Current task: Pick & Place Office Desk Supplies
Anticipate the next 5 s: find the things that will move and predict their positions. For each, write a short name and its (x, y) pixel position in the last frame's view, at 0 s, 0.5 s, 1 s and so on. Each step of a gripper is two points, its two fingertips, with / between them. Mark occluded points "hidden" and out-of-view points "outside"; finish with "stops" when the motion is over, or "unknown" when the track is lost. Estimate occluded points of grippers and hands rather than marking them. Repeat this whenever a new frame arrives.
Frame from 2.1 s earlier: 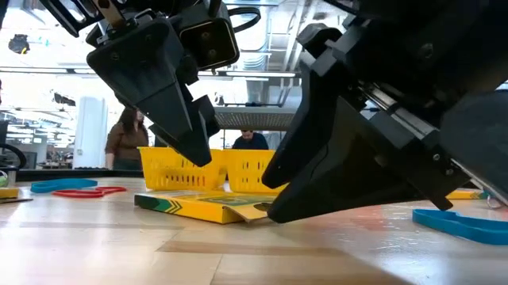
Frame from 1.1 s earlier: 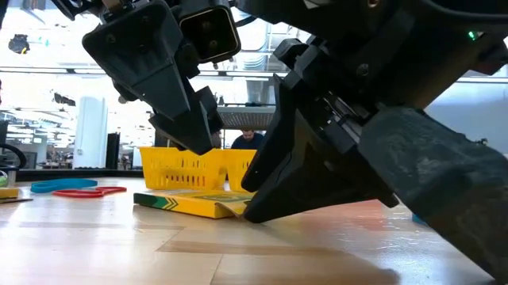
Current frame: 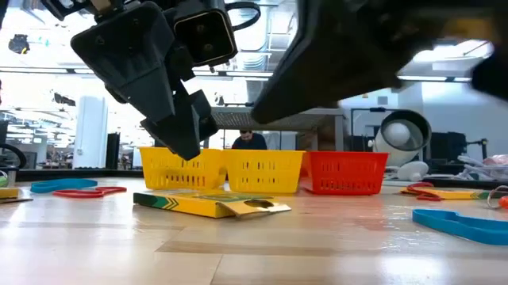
yellow Crayola crayon box: (203, 204) (203, 204) (203, 204) (203, 204) (203, 204) (203, 204) (203, 204) (203, 204) (201, 205) (187, 206) (179, 207)
robot's left gripper: (187, 149)/(161, 115) (177, 168)/(145, 159) (212, 134)/(182, 120) (250, 121)/(213, 105) (275, 102)/(246, 82) (275, 114)/(254, 106) (271, 105)/(248, 83) (259, 118)/(219, 101) (245, 173)/(193, 168) (221, 195)/(141, 194) (220, 205)/(137, 216)
robot's right gripper: (254, 122)/(254, 122) (237, 60)/(237, 60) (259, 8)/(259, 9) outside (350, 7)/(350, 7) (350, 16)/(350, 16) (351, 6)/(351, 6) (352, 8)/(352, 8) (353, 11)/(354, 11) stops

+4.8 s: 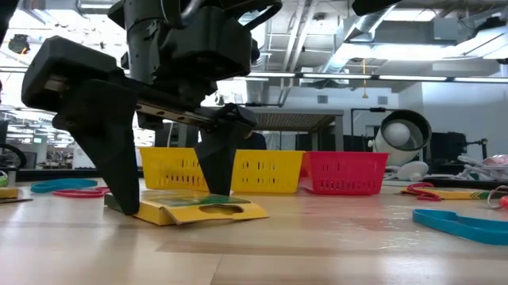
yellow Crayola crayon box: (179, 207) (179, 207) (179, 205) (186, 175) (204, 107) (221, 39) (219, 26) (213, 27) stops
robot's left gripper: (215, 206)/(125, 212) (223, 203)/(140, 219) (215, 207)/(145, 218) (216, 200)/(151, 209) (242, 127)/(196, 122) (254, 48)/outside (246, 44)/outside (243, 43)/outside (242, 44)/outside (242, 46)/outside (266, 28)/outside
robot's right gripper: (354, 12)/(355, 12) (355, 12)/(355, 12) (355, 12)/(355, 12) (355, 13)/(355, 13) (354, 16)/(354, 16) (339, 22)/(338, 21) (313, 13)/(313, 2) (285, 1)/outside outside (267, 5)/(267, 5) (268, 5)/(268, 5)

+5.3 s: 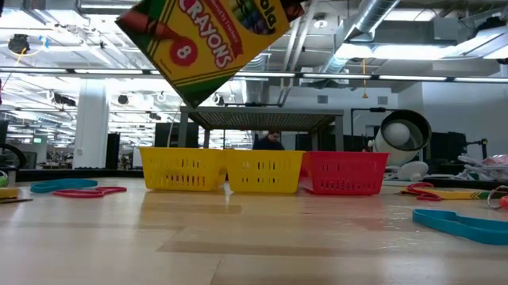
yellow Crayola crayon box: (211, 28) (235, 49) (264, 20) (264, 62) (270, 101) (271, 128) (266, 137) (269, 141) (269, 146) (271, 147) (271, 151)
robot's left gripper: (263, 30)/outside (249, 20)/outside outside outside outside stops
robot's right gripper: (269, 6)/(269, 6) (284, 22)/(284, 22) outside (289, 51)/(289, 51) (285, 91)/(285, 91) (285, 106)/(285, 106) (280, 115)/(280, 115) (286, 120)/(286, 120) (281, 121)/(279, 120) (282, 123)/(277, 120) (286, 117)/(277, 114)

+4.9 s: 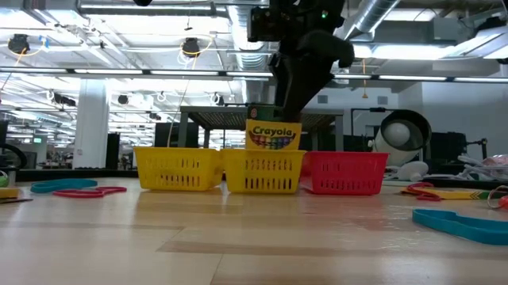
yellow Crayola crayon box: (272, 147) (267, 166) (265, 175) stops
blue heart-shaped cutter: (467, 226) (467, 226) (467, 226) (467, 226) (467, 226) (467, 226) (467, 226) (460, 227) (454, 225) (435, 204) (346, 49)
robot's right gripper: (285, 121)/(276, 118) (264, 54)/(255, 57) (327, 55)/(311, 59) (395, 52)/(372, 56) outside/(460, 75) outside/(457, 116) outside/(484, 211) outside/(466, 243) (484, 253)/(463, 244) (459, 227)/(458, 227) (363, 28)/(363, 28)

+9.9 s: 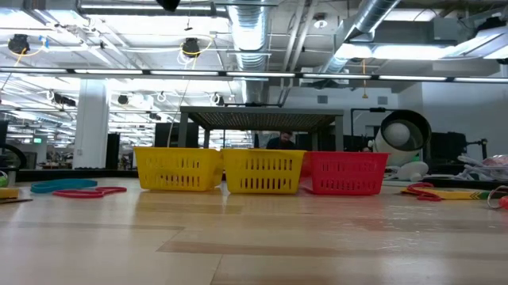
blue heart-shaped cutter: hidden hidden (226, 26) (269, 32) (278, 30) (279, 21) (281, 13) (285, 12) (296, 26) (317, 60) (327, 117)
robot's left gripper: outside outside (232, 29)/(232, 28) (279, 31)/(279, 31) (284, 28)/(284, 27) (288, 23)/(288, 22) (286, 6)/(286, 5) (286, 6)/(286, 5) outside outside outside
robot's right gripper: outside outside outside (340, 40)/(349, 34) (305, 8)/(317, 14) (285, 0)/(299, 9) (284, 14)/(291, 18) (289, 18)/(289, 18) (293, 23)/(293, 23) (320, 57)/(320, 57) (329, 126)/(329, 126)

